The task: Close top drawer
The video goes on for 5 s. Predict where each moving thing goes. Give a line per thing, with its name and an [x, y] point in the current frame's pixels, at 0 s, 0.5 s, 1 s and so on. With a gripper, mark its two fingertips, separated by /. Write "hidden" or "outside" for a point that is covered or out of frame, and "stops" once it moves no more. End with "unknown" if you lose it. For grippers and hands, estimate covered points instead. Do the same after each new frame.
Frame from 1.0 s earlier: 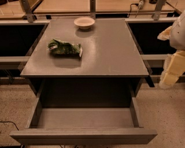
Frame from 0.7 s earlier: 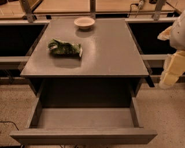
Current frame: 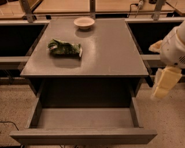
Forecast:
gray top drawer: [85, 112] [85, 112] [85, 112] [85, 112] [85, 112] [85, 112] [85, 112] [85, 111] [85, 110] [85, 106] [85, 100]
robot gripper with yellow fingers: [149, 49]/[154, 99] [139, 72]/[143, 115] [133, 99]/[134, 125] [129, 122]/[129, 131] [120, 141]/[120, 145] [119, 140]/[118, 144] [113, 141]/[112, 145] [110, 139]/[109, 142] [107, 136]/[106, 140] [106, 131]/[105, 134] [105, 119]/[104, 122]

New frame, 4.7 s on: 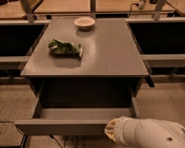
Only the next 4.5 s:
gray top drawer: [85, 104] [85, 97] [86, 94] [86, 93] [86, 93] [86, 90] [86, 87] [86, 83] [86, 78] [86, 78]
robot gripper with yellow fingers: [106, 128]/[105, 131] [105, 115]/[104, 118] [107, 110]/[106, 112] [108, 110]/[107, 112] [102, 113]/[101, 116] [98, 112]/[97, 115] [96, 110]/[95, 112] [95, 106]/[95, 108] [95, 100]/[94, 102] [94, 100]/[93, 102]

